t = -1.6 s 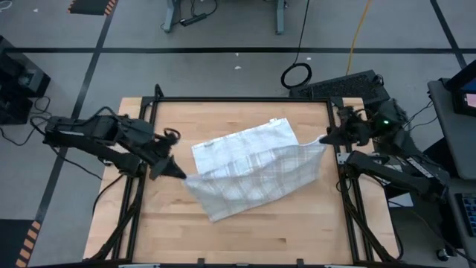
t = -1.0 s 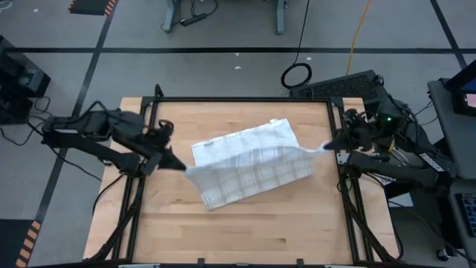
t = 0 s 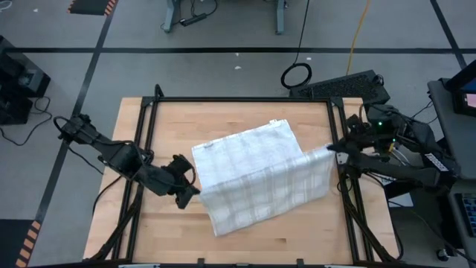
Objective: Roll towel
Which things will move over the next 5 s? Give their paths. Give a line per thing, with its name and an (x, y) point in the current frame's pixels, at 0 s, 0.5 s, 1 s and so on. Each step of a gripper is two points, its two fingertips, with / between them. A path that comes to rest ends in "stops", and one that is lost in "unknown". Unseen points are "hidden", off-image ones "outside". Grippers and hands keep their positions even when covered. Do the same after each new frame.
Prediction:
white plaid towel: (260, 174) (257, 173) (254, 172) (254, 171) (253, 170) (253, 168) (252, 166) (251, 164) (248, 161) stops
robot's left gripper: (199, 193)/(199, 193) (192, 172)/(192, 172) (197, 162)/(197, 162) (194, 152)/(194, 152) (191, 148)/(191, 148) (192, 144)/(193, 144) (196, 142)/(196, 142) (193, 132)/(194, 132) (190, 130)/(190, 130) stops
robot's right gripper: (326, 148)/(326, 148) (304, 133)/(304, 133) (293, 125)/(293, 125) (288, 120)/(288, 120) (285, 121)/(285, 121) (285, 121)/(285, 121) (286, 120)/(286, 120) (285, 117)/(285, 117) (285, 117)/(285, 117) (284, 115)/(284, 115) (284, 113)/(287, 111)

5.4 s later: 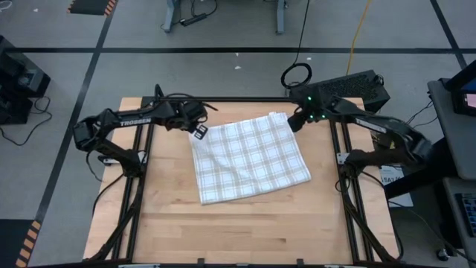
robot's left gripper: (191, 122)/(193, 124) (194, 151)/(199, 153) (208, 177)/(212, 181) (207, 195)/(211, 199) (202, 196)/(206, 200) (204, 161)/(208, 165) (202, 143)/(205, 147) (202, 153)/(205, 157) (199, 169)/(202, 173) (197, 174)/(201, 178) (193, 178)/(196, 182)
robot's right gripper: (290, 119)/(296, 115) (292, 135)/(296, 132) (282, 141)/(284, 140) (281, 146)/(281, 146) (281, 145)/(281, 145) (275, 143)/(275, 143) (268, 152)/(268, 152) (253, 149)/(253, 149) (230, 143)/(230, 143) (232, 144)/(232, 144) (241, 146)/(241, 146)

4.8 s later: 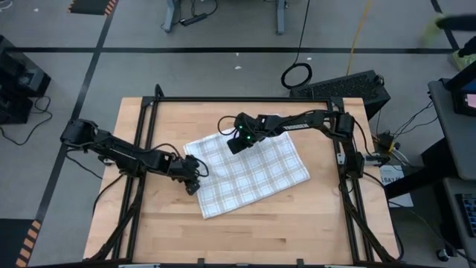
robot's left gripper: (194, 178)/(197, 182) (201, 178)/(204, 183) (199, 185)/(201, 190) (192, 188)/(194, 193) (197, 191)/(200, 196) (204, 166)/(206, 172) (199, 153)/(201, 158) (196, 154)/(198, 159) (187, 157)/(191, 161) (195, 151)/(200, 153) (194, 150)/(199, 152)
robot's right gripper: (236, 146)/(236, 146) (237, 147)/(237, 147) (238, 149)/(238, 149) (239, 149)/(239, 149) (238, 146)/(238, 146) (259, 162)/(259, 162) (274, 169)/(274, 169) (282, 177)/(282, 177) (291, 177)/(291, 177) (291, 161)/(291, 161) (288, 139)/(288, 139)

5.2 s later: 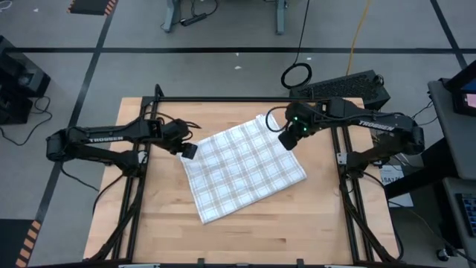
white plaid towel: (240, 168) (240, 168) (240, 168) (240, 168) (240, 168) (239, 167) (240, 167) (240, 166) (241, 166) (241, 162) (242, 157)
robot's left gripper: (187, 150)/(193, 153) (179, 147)/(189, 153) (179, 149)/(186, 157) (180, 147)/(188, 155) (183, 151)/(186, 155) (184, 152)/(184, 152) (186, 150)/(186, 151) (187, 147)/(187, 148) (187, 146)/(187, 147) stops
robot's right gripper: (289, 134)/(289, 134) (287, 122)/(287, 122) (282, 118)/(282, 118) (279, 117)/(279, 117) (278, 116)/(278, 116) (270, 113)/(270, 113) (273, 113)/(274, 109) (269, 117)/(270, 111) (271, 119)/(272, 112) (274, 123)/(275, 118) (276, 122)/(276, 122)

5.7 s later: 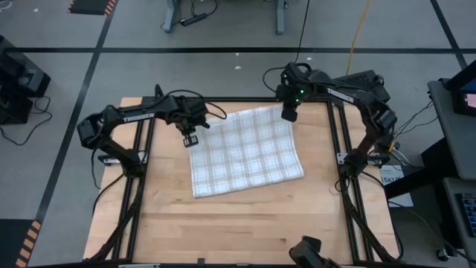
white plaid towel: (242, 150) (243, 155) (244, 160) (245, 165) (245, 166) (246, 166) (247, 168) stops
robot's left gripper: (191, 130)/(191, 130) (190, 139)/(191, 139) (193, 158)/(193, 158) (194, 171)/(194, 172) (195, 171)/(195, 172) (197, 172)/(197, 172) (199, 179)/(199, 180) (200, 182)/(200, 182) (198, 187)/(201, 196) (202, 182)/(206, 191) (201, 189)/(202, 192)
robot's right gripper: (284, 108)/(284, 108) (291, 117)/(291, 117) (295, 136)/(295, 136) (297, 150)/(297, 150) (297, 152)/(297, 152) (296, 148)/(296, 148) (299, 158)/(299, 158) (299, 162)/(300, 161) (304, 171)/(304, 166) (296, 166)/(297, 163) (278, 166)/(278, 166)

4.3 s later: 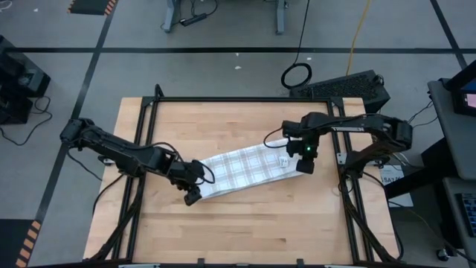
robot's left gripper: (197, 188)/(201, 198) (204, 187)/(207, 192) (200, 189)/(201, 191) (199, 158)/(201, 159) (194, 166)/(195, 167) (201, 158)/(201, 158) (200, 160)/(201, 160) (212, 176)/(212, 177) (207, 191)/(207, 191) (217, 192)/(217, 192) (221, 194)/(221, 194)
robot's right gripper: (305, 172)/(306, 168) (280, 160)/(280, 160) (284, 168)/(284, 168) (274, 165)/(274, 165) (272, 164)/(272, 164) (271, 166)/(271, 166) (264, 154)/(264, 154) (265, 165)/(265, 165) (241, 171)/(241, 171) (242, 182)/(242, 182) (248, 197)/(248, 197)

